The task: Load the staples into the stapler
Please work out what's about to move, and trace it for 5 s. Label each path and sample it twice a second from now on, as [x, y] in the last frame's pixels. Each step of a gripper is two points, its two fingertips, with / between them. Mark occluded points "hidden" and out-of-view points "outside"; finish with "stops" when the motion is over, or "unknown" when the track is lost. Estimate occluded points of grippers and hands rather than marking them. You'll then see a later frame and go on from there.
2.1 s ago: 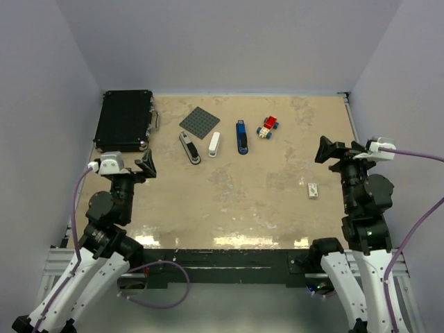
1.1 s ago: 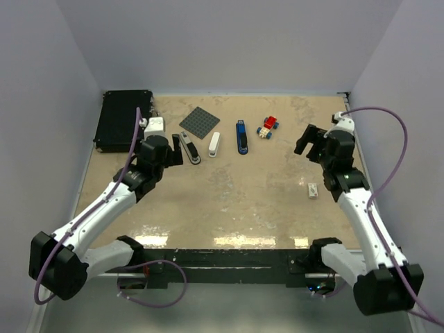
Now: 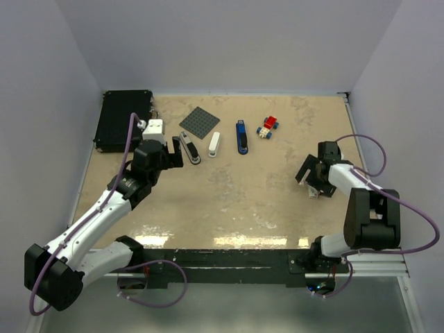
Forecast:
white staple box sleeve: [313, 190] hidden [307, 186] [306, 186] [302, 186] [288, 186] [271, 186] stops
robot's left gripper: [154, 151]/[179, 151] [157, 150]/[182, 151] [159, 150]/[184, 151] [162, 151]/[186, 153] [166, 152]/[190, 154] [175, 154]/[198, 158] [197, 164]/[215, 168] [221, 179]/[237, 182] [237, 179]/[252, 182] [244, 184]/[257, 186] [251, 186]/[261, 188]
robot's right gripper: [299, 181]/[320, 193] [284, 183]/[305, 193] [295, 168]/[315, 179] [304, 172]/[320, 182] [298, 178]/[310, 185] [286, 181]/[296, 186] [270, 179]/[277, 183] [271, 186]/[277, 188] [272, 185]/[277, 188] [273, 186]/[276, 187] [272, 186]/[273, 187]

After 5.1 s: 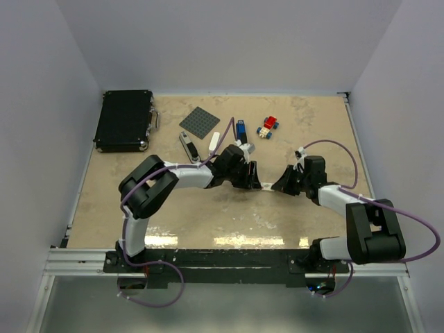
white staple box sleeve: [268, 187] [267, 187] [267, 187] [267, 187] [267, 187] [267, 187] [268, 187] [270, 186] [274, 184] [277, 183] [277, 183]
small tray of staples: hidden hidden hidden [264, 186] [263, 186] [259, 185] [254, 183] stops
robot's left gripper: [252, 186]/[261, 187] [255, 185]/[259, 185] [258, 184]/[260, 185] [257, 184]/[257, 184] [255, 183]/[255, 183] [248, 180]/[248, 180] [246, 181]/[246, 181] [244, 180]/[244, 180] [240, 180]/[244, 181] [232, 171]/[248, 174] [178, 149]/[201, 145]
robot's right gripper: [272, 187]/[273, 187] [272, 187]/[272, 187] [272, 187]/[272, 187] [272, 187]/[272, 187] [272, 187]/[272, 187] [272, 186]/[272, 186] [272, 186]/[272, 186] [275, 187]/[275, 187] [282, 183]/[283, 184] [285, 176]/[300, 182] [267, 159]/[288, 162]

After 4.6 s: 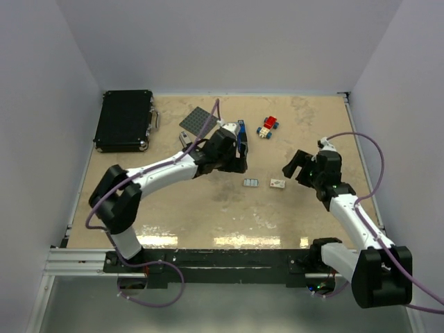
grey and black stapler: [189, 148] [189, 148] [189, 148] [189, 149] [187, 178] [191, 193] [198, 191] [201, 190] [201, 190] [201, 190] [204, 184]
black stapler base pad: [189, 148] [189, 148] [189, 148] [189, 150] [187, 179] [191, 193] [198, 193] [201, 192] [201, 192] [201, 193] [206, 186]
robot's left gripper: [227, 164]/[246, 167] [176, 151]/[198, 146] [182, 146]/[199, 142] [187, 154]/[194, 152] [182, 175]/[189, 173] [189, 200]/[198, 197] [207, 192]/[222, 188] [204, 168]/[220, 177] [210, 173]/[215, 189] [216, 183]/[217, 190] [214, 178]/[215, 185]
robot's right gripper: [284, 169]/[302, 177] [263, 162]/[284, 164] [262, 166]/[284, 167] [261, 168]/[283, 168] [254, 168]/[275, 165] [243, 177]/[262, 172] [244, 170]/[263, 165] [246, 167]/[264, 159] [249, 170]/[268, 160] [250, 170]/[269, 159] [240, 182]/[254, 165]

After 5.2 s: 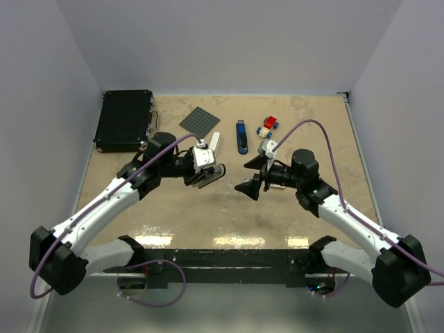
grey and black stapler: [207, 178] [214, 182] [218, 181] [215, 180] [213, 177] [215, 162] [194, 160] [164, 201] [143, 203] stops
black stapler base pad: [210, 180] [219, 183] [223, 182] [222, 182] [224, 179] [244, 161] [251, 145] [242, 166] [232, 205] [226, 216] [225, 220]
robot's left gripper: [211, 167]/[213, 175] [216, 172]/[217, 180] [218, 170]/[219, 179] [217, 172]/[218, 180] [200, 163]/[202, 171] [188, 158]/[191, 163] [179, 165]/[181, 167] [179, 148]/[179, 148] [167, 157]/[173, 158] [136, 186]/[153, 179] [141, 200]/[157, 192]
robot's right gripper: [235, 187]/[243, 166] [222, 189]/[223, 163] [221, 190]/[220, 172] [221, 184]/[221, 173] [227, 176]/[228, 164] [251, 149]/[254, 139] [263, 136]/[267, 125] [246, 152]/[250, 145] [226, 191]/[231, 186] [207, 204]/[214, 198] [203, 205]/[218, 191]

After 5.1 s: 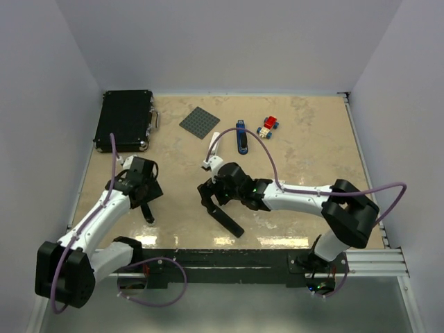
grey and black stapler: [144, 204] [143, 210] [145, 210] [160, 202] [175, 193] [180, 191] [181, 191] [185, 192] [200, 186] [210, 187] [217, 183]
robot's left gripper: [142, 202]/[157, 194] [148, 206]/[162, 197] [131, 211]/[150, 197] [165, 203]/[175, 194] [174, 183]/[194, 176] [183, 169]/[199, 184] [188, 181]/[196, 195] [192, 185]/[195, 191] [209, 177]/[211, 185] [217, 177]/[218, 185] [217, 177]/[217, 185]
robot's right gripper: [202, 203]/[218, 188] [205, 199]/[221, 185] [208, 199]/[224, 185] [211, 196]/[228, 182] [217, 195]/[232, 179] [218, 197]/[231, 178] [219, 199]/[230, 179] [220, 198]/[231, 178] [216, 199]/[221, 176] [215, 197]/[216, 180] [217, 191]/[218, 180]

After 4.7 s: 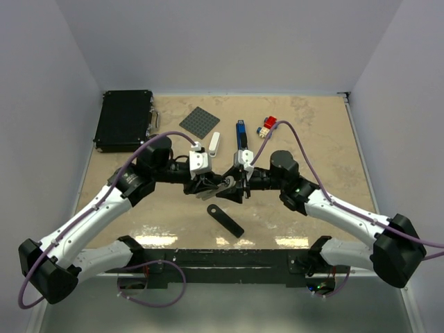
grey and black stapler: [215, 188] [218, 178] [220, 165] [227, 158] [234, 155] [234, 161] [233, 164] [232, 166] [211, 178] [191, 193] [195, 197]
robot's left gripper: [218, 178]/[218, 186] [202, 168]/[204, 176] [186, 163]/[190, 169] [185, 174]/[186, 176] [172, 155]/[186, 166] [204, 137]/[213, 166] [232, 151]/[234, 167] [234, 160]/[234, 164] [215, 168]/[217, 173] [200, 188]/[202, 191] [205, 193]/[205, 196]
robot's right gripper: [216, 195]/[217, 181] [225, 186]/[226, 176] [247, 159]/[250, 150] [248, 155]/[251, 146] [260, 147]/[263, 135] [247, 152]/[249, 142] [246, 157]/[248, 147] [246, 158]/[248, 148] [246, 168]/[256, 155] [255, 161]/[274, 159] [256, 167]/[277, 166]

